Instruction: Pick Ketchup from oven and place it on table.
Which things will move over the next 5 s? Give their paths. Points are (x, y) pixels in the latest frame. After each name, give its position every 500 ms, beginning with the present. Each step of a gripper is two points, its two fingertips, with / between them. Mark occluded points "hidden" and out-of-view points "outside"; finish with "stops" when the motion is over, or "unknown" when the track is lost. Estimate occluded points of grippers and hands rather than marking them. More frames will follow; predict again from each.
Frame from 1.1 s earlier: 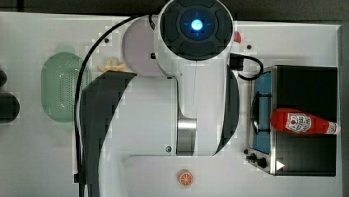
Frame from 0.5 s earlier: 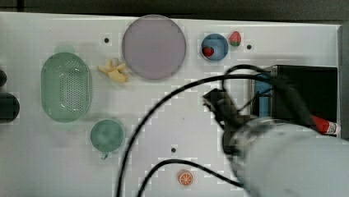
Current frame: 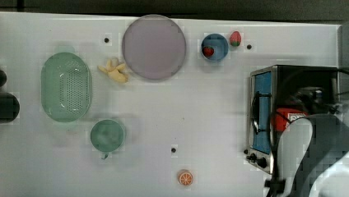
gripper: (308, 138)/(301, 103) (332, 137)/(331, 105) (318, 131)/(319, 102) (310, 127)/(311, 107) (314, 125)/(313, 103) (251, 95)/(240, 70) (195, 93)/(182, 76) (189, 112)/(178, 98) (190, 116)/(180, 104) (193, 109)/(179, 90) (210, 65)/(191, 35)

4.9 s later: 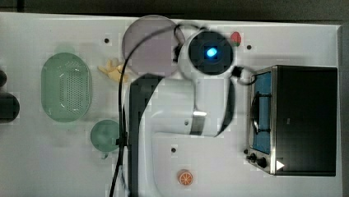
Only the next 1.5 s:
gripper: (202, 80)/(185, 54) (211, 71)/(188, 37) (206, 96)/(185, 68) (211, 96)/(189, 66)

